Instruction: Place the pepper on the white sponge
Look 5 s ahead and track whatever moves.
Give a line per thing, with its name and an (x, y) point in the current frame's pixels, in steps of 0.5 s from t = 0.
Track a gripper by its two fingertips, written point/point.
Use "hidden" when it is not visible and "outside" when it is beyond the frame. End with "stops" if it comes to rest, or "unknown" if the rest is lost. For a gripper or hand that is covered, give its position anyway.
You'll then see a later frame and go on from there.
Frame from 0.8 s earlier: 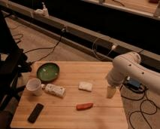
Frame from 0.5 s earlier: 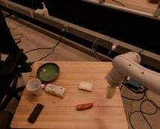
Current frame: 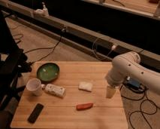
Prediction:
red pepper: (84, 107) (84, 107) (84, 107) (84, 107) (84, 107) (84, 107) (84, 107) (84, 107) (84, 107) (85, 104) (87, 98)
robot's right gripper: (108, 97)/(107, 79) (108, 97)/(107, 79) (108, 97)/(107, 79) (103, 97)/(103, 79) (92, 104)/(91, 86) (90, 106)/(89, 88) (87, 109)/(86, 91) (85, 112)/(84, 94) (85, 111)/(84, 99) (85, 104)/(85, 100) (86, 98)/(86, 97)

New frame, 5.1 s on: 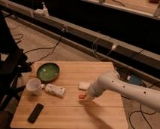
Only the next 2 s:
red pepper: (87, 97) (90, 84) (86, 84) (86, 85) (86, 86)
robot's right gripper: (87, 96)/(87, 95) (90, 84)/(90, 83) (85, 83)/(86, 82) (84, 88)/(86, 80) (85, 90)/(87, 78)

